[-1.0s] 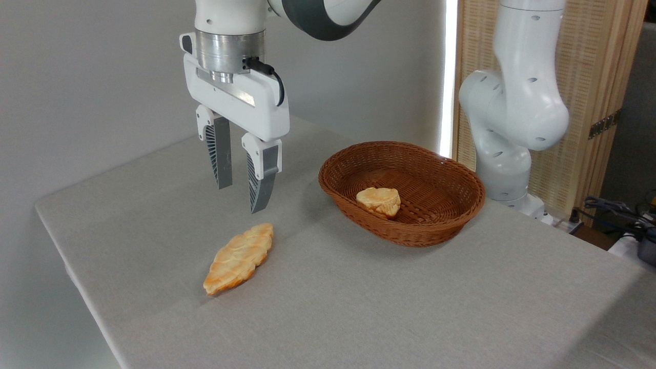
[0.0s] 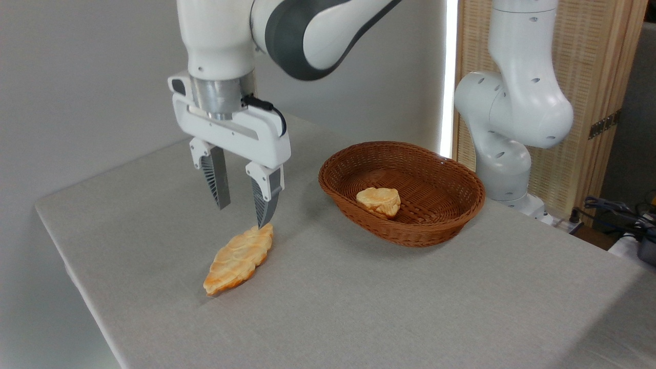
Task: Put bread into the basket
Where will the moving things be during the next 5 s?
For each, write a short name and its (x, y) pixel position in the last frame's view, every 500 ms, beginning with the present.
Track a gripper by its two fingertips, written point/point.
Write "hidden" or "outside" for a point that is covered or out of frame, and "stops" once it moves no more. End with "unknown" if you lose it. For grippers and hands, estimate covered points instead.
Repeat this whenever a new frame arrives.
long golden croissant: (239, 258) (239, 258) (242, 259) (247, 259) (249, 258) (249, 258) (250, 257) (250, 246) (268, 195) (309, 174) (354, 161)
robot gripper: (223, 208)/(262, 227) (217, 228)/(258, 245) (217, 245)/(254, 262) (229, 256)/(261, 272) (241, 256)/(269, 273) (245, 257)/(268, 273) (249, 259)/(265, 270) (249, 246)/(263, 256) (268, 196)/(281, 205) (308, 175)/(322, 183) (352, 164)/(367, 169)

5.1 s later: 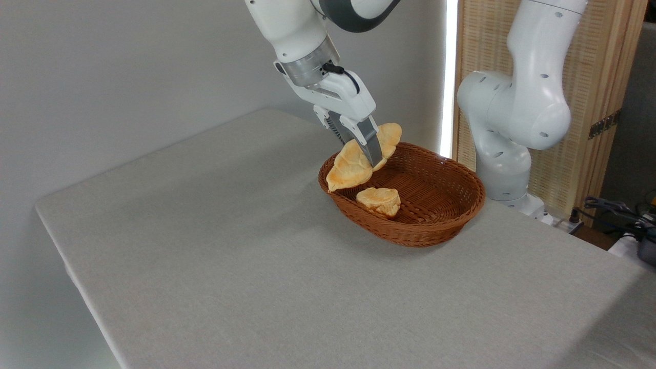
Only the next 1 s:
long golden croissant: (363, 159) (376, 170) (371, 182)
robot gripper: (361, 162)/(376, 166) (359, 157)/(382, 169) (341, 158)/(366, 172)

